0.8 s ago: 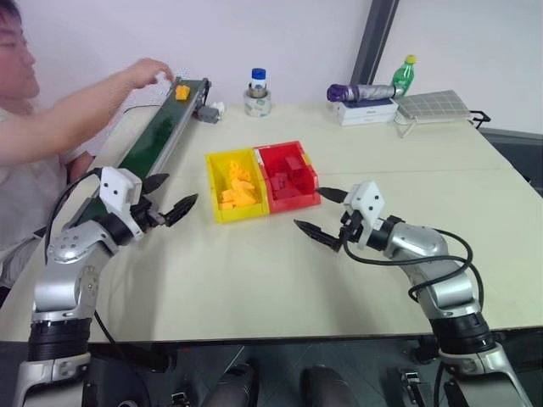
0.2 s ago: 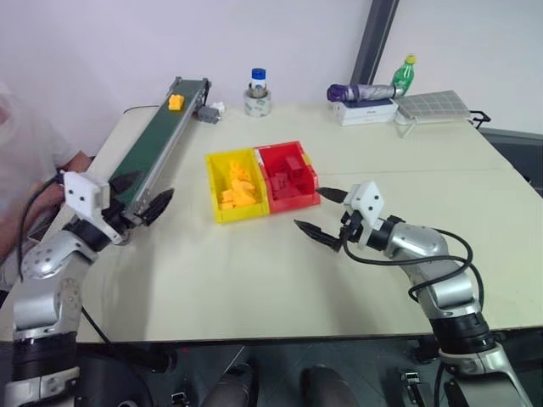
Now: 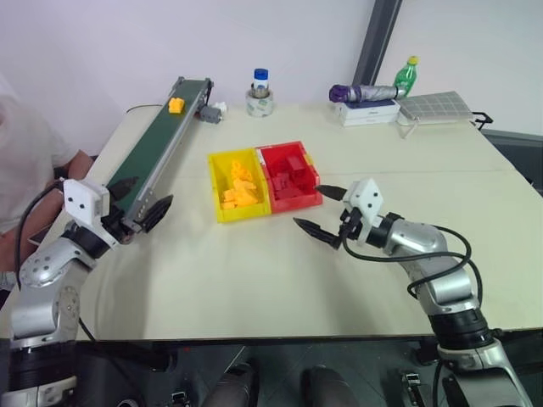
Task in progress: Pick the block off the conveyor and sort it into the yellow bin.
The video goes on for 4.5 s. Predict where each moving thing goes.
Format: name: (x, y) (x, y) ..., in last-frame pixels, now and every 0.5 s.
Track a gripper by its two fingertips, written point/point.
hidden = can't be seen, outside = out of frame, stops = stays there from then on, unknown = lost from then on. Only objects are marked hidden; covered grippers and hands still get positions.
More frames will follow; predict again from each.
yellow toy block: (176, 105) (168, 115) (163, 125) (154, 137) (147, 150) (137, 165) (124, 181) (113, 179) (167, 155) (217, 151)
left gripper: (139, 177)/(173, 195) (146, 178)/(179, 198) (101, 191)/(113, 190) (94, 199)/(104, 196) (92, 217)/(101, 212) (99, 201)/(106, 197) (109, 187)/(123, 187) (104, 182)/(122, 185) (158, 159)/(175, 161) (208, 155)/(224, 157)
right gripper: (315, 187)/(293, 218) (314, 188)/(293, 218) (308, 189)/(288, 220) (305, 188)/(286, 219) (304, 188)/(285, 220) (303, 190)/(285, 222) (305, 194)/(285, 225) (306, 196)/(286, 226) (307, 195)/(287, 225) (310, 192)/(288, 223)

